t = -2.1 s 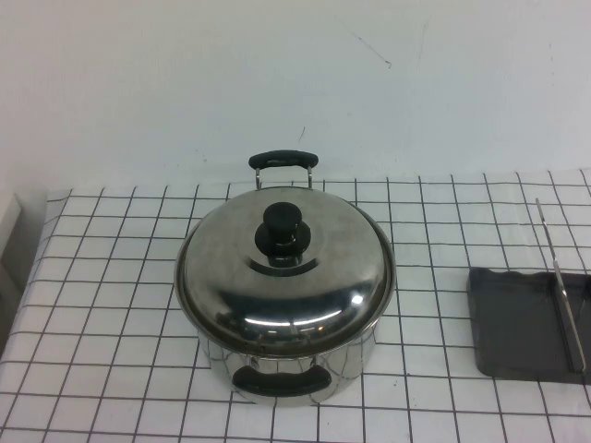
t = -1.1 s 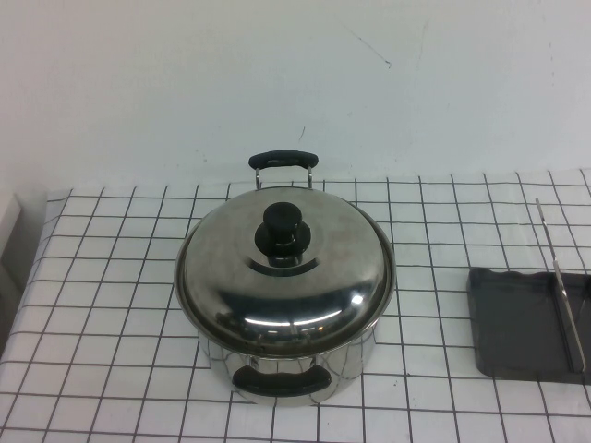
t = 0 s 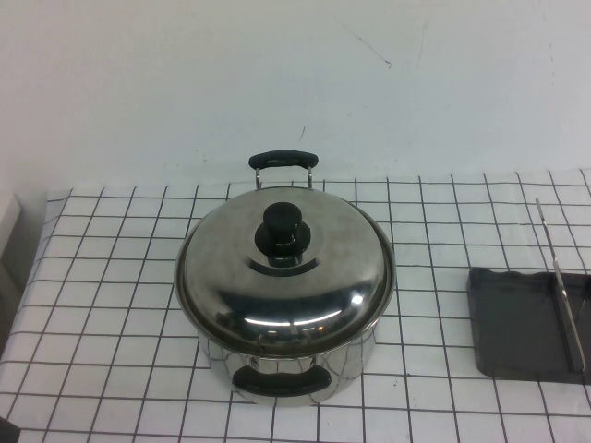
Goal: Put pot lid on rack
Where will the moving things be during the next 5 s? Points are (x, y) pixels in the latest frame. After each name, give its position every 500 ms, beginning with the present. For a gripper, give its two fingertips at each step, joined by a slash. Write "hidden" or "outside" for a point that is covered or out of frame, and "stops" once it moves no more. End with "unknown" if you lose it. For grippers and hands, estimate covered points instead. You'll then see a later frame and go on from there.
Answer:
steel pot lid with black knob: (284, 269) (284, 269) (284, 269) (284, 269) (284, 269) (284, 269) (284, 269) (292, 252) (334, 183) (363, 198) (392, 213)
robot's left gripper: outside (36, 412)/(36, 412) (87, 292)/(87, 292) (206, 236)/(210, 239) (274, 203)/(339, 240) (241, 192)/(304, 209) (273, 202)/(330, 222) (292, 204)/(320, 215) (290, 97)/(323, 107) (321, 113)/(348, 118) (344, 132)/(370, 141)

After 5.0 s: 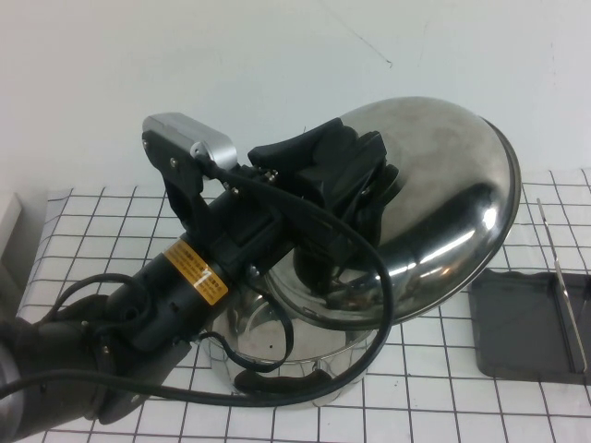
steel pot lid with black knob: (392, 213) (392, 213) (395, 213) (396, 216) (396, 218) (400, 215) (404, 222) (438, 191) (533, 167) (580, 189) (574, 220)
robot's left gripper: (344, 132)/(370, 141) (344, 131)/(370, 140) (345, 132)/(369, 139) (345, 138)/(369, 144) (345, 139)/(369, 143) (345, 134)/(368, 139) (355, 141)/(377, 147) (353, 149)/(381, 157) (349, 158)/(381, 175) (386, 239)/(386, 240) (379, 269)/(379, 269)
robot's right gripper: outside outside outside outside outside (550, 236)/(573, 238) (474, 169)/(488, 180) (428, 185)/(431, 187) (519, 172)/(528, 167) outside (564, 224)/(577, 220)

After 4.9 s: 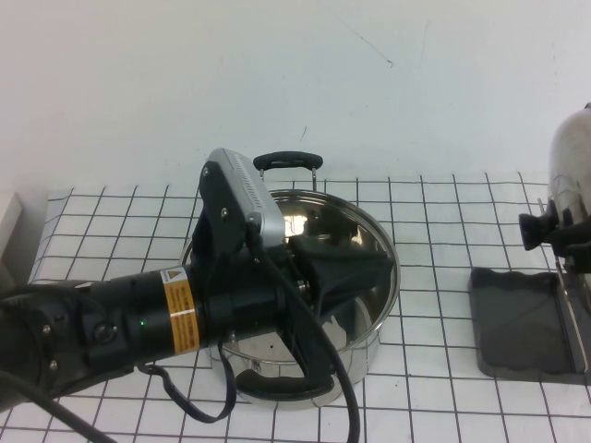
steel pot lid with black knob: (573, 212) (578, 253) (578, 257) (578, 261) stops
robot's left gripper: (383, 267)/(383, 267) (376, 277)/(376, 277) (336, 258)/(337, 258) (199, 244)/(200, 244) outside (9, 393)/(10, 393) (28, 410)/(28, 410) stops
robot's right gripper: (565, 223)/(578, 220) (559, 216)/(589, 207) outside outside outside outside outside outside outside outside outside

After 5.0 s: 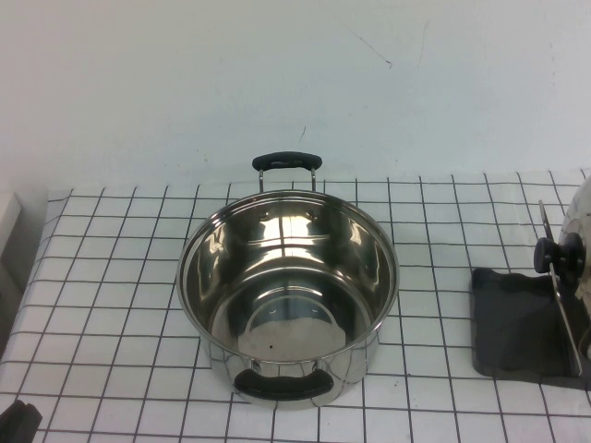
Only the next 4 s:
robot's left gripper: (30, 411)/(30, 411) (30, 411)/(30, 411) (30, 411)/(30, 411) outside outside outside outside outside outside

